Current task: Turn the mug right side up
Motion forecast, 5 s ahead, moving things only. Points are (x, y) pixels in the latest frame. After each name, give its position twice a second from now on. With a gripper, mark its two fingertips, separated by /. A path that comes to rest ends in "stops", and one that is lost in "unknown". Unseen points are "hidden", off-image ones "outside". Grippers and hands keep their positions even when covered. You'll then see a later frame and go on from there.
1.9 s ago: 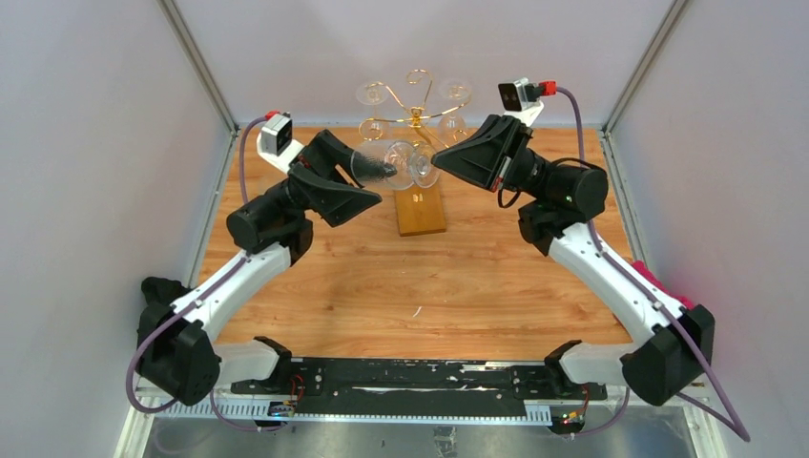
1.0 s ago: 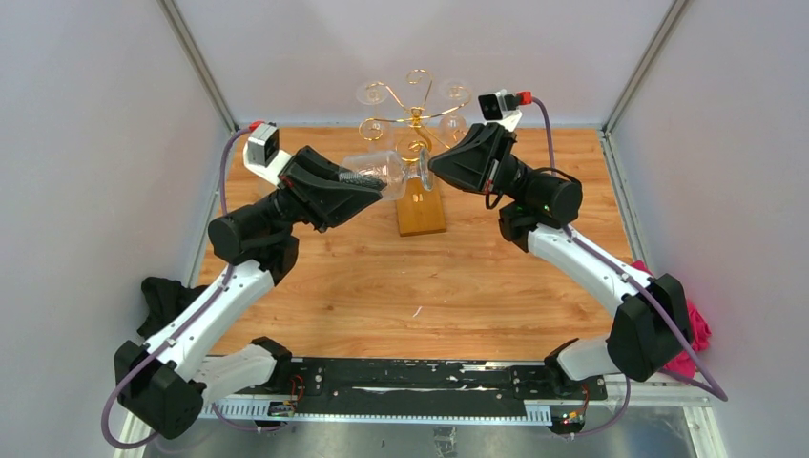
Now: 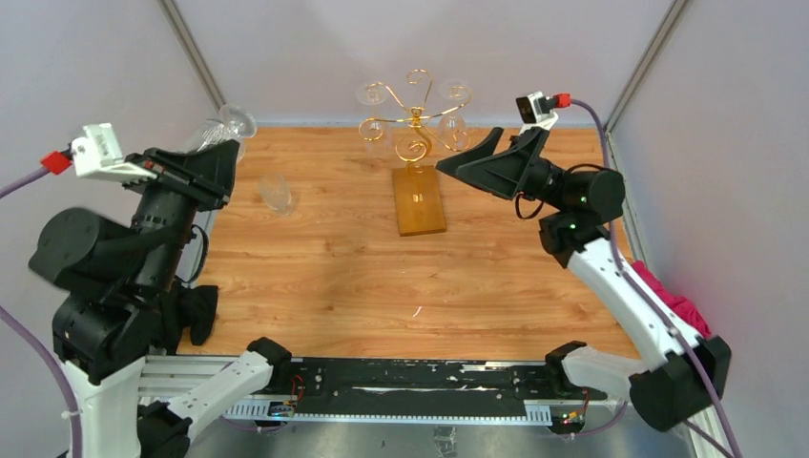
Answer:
clear wine glass: (220, 134) (235, 181) (240, 210) (240, 221) stops
robot's left gripper: (231, 138)/(238, 136) (255, 193)/(263, 190) (253, 195)/(259, 191) (242, 216)/(247, 212) (248, 220)/(253, 216) (245, 215)/(251, 212) (246, 217)/(252, 214) (245, 221)/(253, 216) (234, 216)/(247, 207) (226, 177)/(242, 165) (340, 140)/(355, 137)
robot's right gripper: (456, 166)/(437, 162) (466, 184)/(484, 169) (457, 197)/(481, 185) (449, 199)/(473, 189) (443, 197)/(466, 189) (439, 197)/(461, 190) (439, 198)/(461, 191) (439, 198)/(460, 192) (436, 197)/(457, 193) (437, 197)/(456, 192) (468, 166)/(486, 165)

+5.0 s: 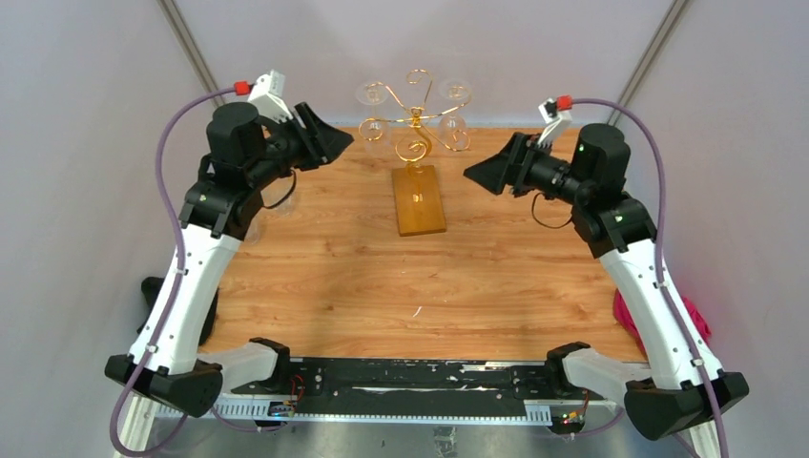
robot's left gripper: (337, 140)/(352, 136) (399, 160)/(414, 164) (392, 163)/(408, 168) (382, 165)/(399, 170) (379, 167)/(397, 172) (378, 166)/(396, 171) stops
robot's right gripper: (465, 170)/(483, 169) (479, 124)/(491, 130) (471, 93)/(479, 100) (466, 76)/(472, 84) (463, 82)/(466, 88) (463, 81)/(463, 82) (462, 82)/(462, 82) (472, 81)/(472, 81) (476, 82)/(476, 82) (465, 90)/(465, 91) (452, 76)/(452, 76)

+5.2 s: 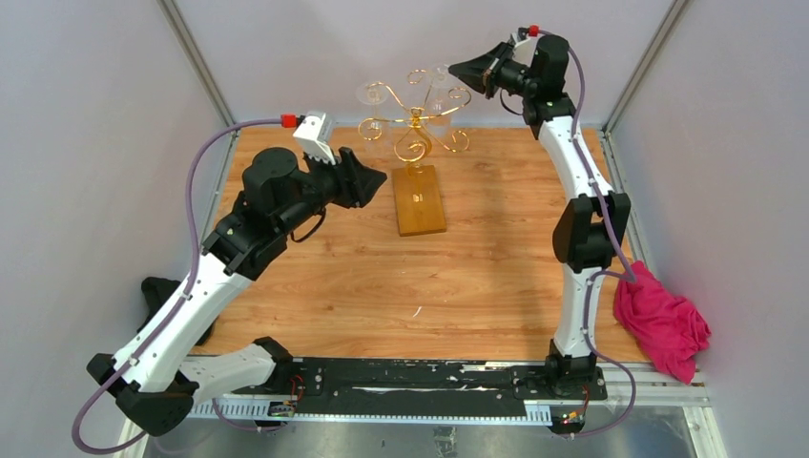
clear wine glass: (439, 101) (470, 107) (525, 118) (549, 119) (526, 118) (487, 121) (460, 122) (430, 127) (415, 132) (391, 111) (264, 67)
robot's left gripper: (368, 169)/(385, 173) (363, 169)/(381, 173) (377, 168)/(396, 172) (396, 155)/(414, 159) (426, 136)/(438, 154) (421, 114)/(416, 131) (415, 117)/(397, 136) (401, 135)/(391, 146) (385, 149)/(379, 156) (362, 129)/(360, 134) (267, 71)/(276, 67)
robot's right gripper: (450, 70)/(450, 70) (486, 72)/(486, 72) (544, 88)/(544, 88) (572, 94)/(572, 94) (570, 90)/(570, 90) (533, 95)/(533, 95) (509, 97)/(509, 97) (475, 98)/(475, 98) (476, 98)/(468, 98) (480, 118)/(447, 119) (483, 134)/(489, 124)

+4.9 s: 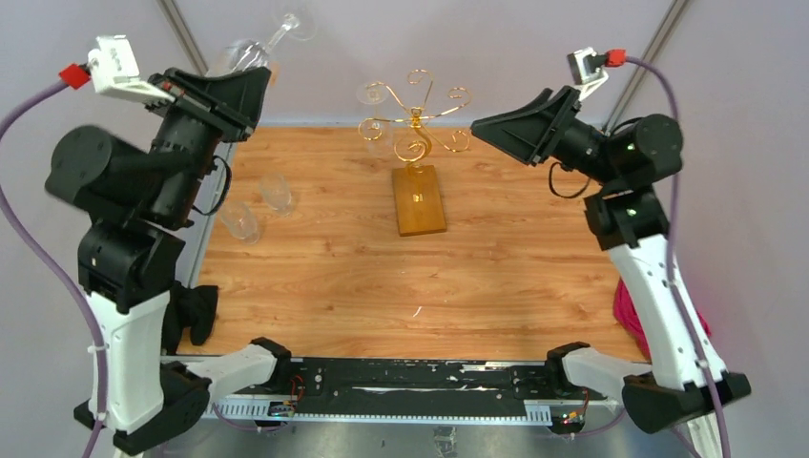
clear wine glass: (257, 52) (293, 123) (304, 142) (305, 158) (304, 170) (303, 176) stops
robot's left gripper: (263, 67)/(271, 64) (297, 117)/(305, 115) (309, 134)/(316, 132) (304, 150)/(311, 147) (309, 163)/(315, 161) (310, 168)/(317, 166) (309, 169)/(316, 167) (301, 157)/(306, 156) (303, 160)/(307, 159) (288, 147)/(297, 144) (320, 135)/(331, 132)
robot's right gripper: (474, 125)/(472, 122) (474, 155)/(491, 147) (471, 156)/(491, 154) (467, 152)/(487, 154) (468, 153)/(488, 155) (466, 156)/(486, 158) (466, 156)/(485, 158) (465, 155)/(483, 158) (465, 155)/(482, 158) (464, 155)/(481, 158) (446, 113)/(454, 117)

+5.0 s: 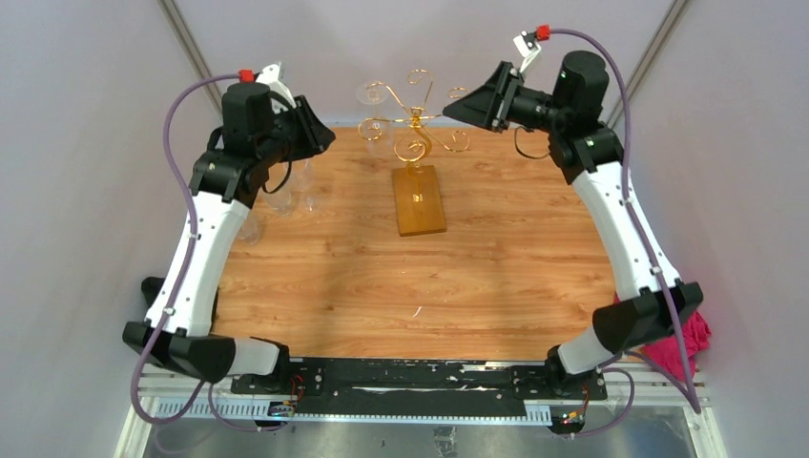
clear wine glass: (375, 119) (375, 119) (375, 119) (375, 119) (379, 120) (373, 118) (366, 117) (358, 115) (369, 114) stops
robot's left gripper: (322, 136)/(333, 133) (323, 140)/(334, 137) (341, 105)/(356, 100) (355, 103)/(369, 97) (359, 97)/(373, 91) (365, 96)/(373, 92) (365, 94)/(370, 91) (363, 94)/(365, 93) (363, 95)/(364, 93) (360, 95)/(360, 94) (355, 89)/(355, 87)
robot's right gripper: (443, 110)/(450, 114) (396, 88)/(401, 91) (416, 99)/(426, 99) (456, 104)/(468, 98) (456, 112)/(468, 107) (459, 116)/(471, 112) stops

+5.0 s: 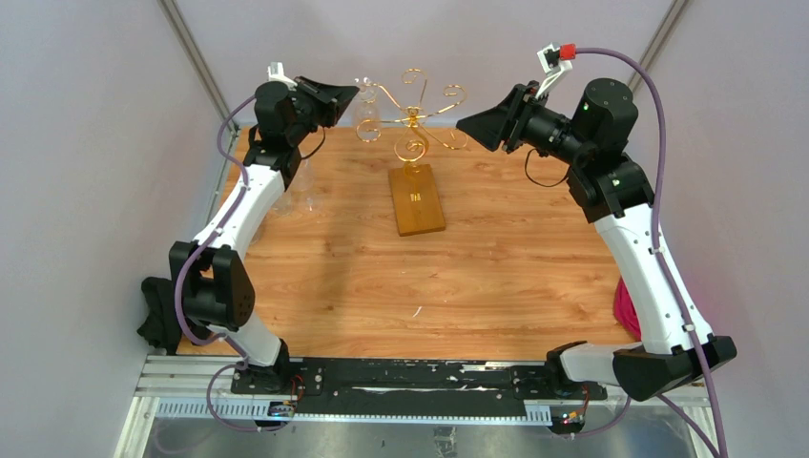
clear wine glass: (367, 111) (372, 105) (382, 99) (380, 112) (358, 118) (325, 76) (350, 60) (396, 94) (434, 119) (442, 137) (445, 149)
robot's left gripper: (355, 89)/(355, 87) (359, 79)/(359, 78) (374, 77)/(375, 76) (373, 92)/(373, 90) (346, 99)/(346, 97) (316, 60)/(316, 59) (339, 52)/(339, 51) (367, 98)/(366, 100) (391, 141)/(389, 143) (396, 146)/(393, 148) (408, 155)/(406, 157)
robot's right gripper: (459, 121)/(469, 118) (460, 120)/(470, 116) (462, 119)/(472, 116) (462, 119)/(471, 117) (461, 118)/(470, 116) (461, 120)/(470, 118) (477, 125)/(486, 125) (506, 128)/(516, 124) (516, 124)/(514, 112) (510, 128)/(502, 113) (499, 126)/(490, 113)

